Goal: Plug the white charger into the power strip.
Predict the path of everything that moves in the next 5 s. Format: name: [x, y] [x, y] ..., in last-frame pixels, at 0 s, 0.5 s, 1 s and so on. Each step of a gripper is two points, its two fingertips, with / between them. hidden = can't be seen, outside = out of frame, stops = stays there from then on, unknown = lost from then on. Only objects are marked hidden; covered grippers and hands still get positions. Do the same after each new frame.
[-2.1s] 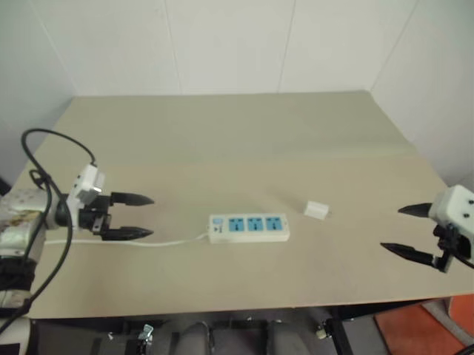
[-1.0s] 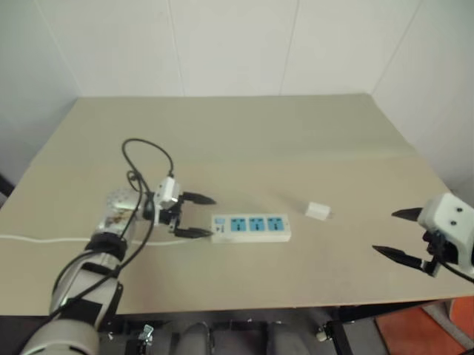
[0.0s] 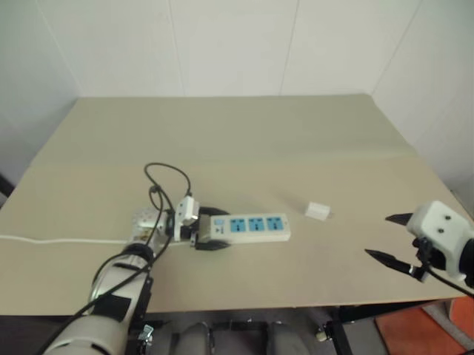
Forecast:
white charger: [318, 211] [318, 211] [319, 211] [321, 212] [323, 212] [324, 210] [318, 202] [282, 183] [243, 196] [233, 212] [241, 216]
right gripper: [384, 219]/[364, 250] [376, 211]/[358, 243] [348, 196]/[336, 227] [314, 192]/[309, 217] [311, 198]/[307, 220] [311, 202]/[308, 218] [305, 198]/[302, 206] [270, 172]/[265, 180] [235, 181]/[232, 192] [224, 197]/[221, 210] [234, 203]/[230, 214]

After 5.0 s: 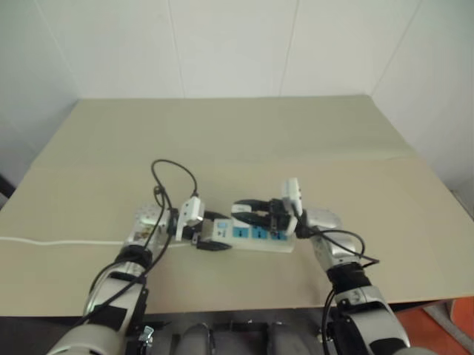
left gripper: [230, 218]/[233, 247] [230, 218]/[232, 247] [230, 219]/[233, 247] [229, 219]/[232, 248] [228, 220]/[231, 248] [228, 220]/[230, 248] [227, 222]/[230, 257] [202, 206]/[199, 236] [149, 215]/[146, 246] [154, 214]/[151, 246] [156, 214]/[152, 246]
right gripper: [234, 203]/[230, 214] [234, 204]/[231, 216] [234, 208]/[232, 220] [235, 208]/[231, 222] [237, 204]/[230, 224] [239, 200]/[230, 225] [241, 200]/[233, 228] [276, 199]/[265, 227] [370, 214]/[361, 249] [380, 217]/[371, 253] [384, 219]/[373, 255]

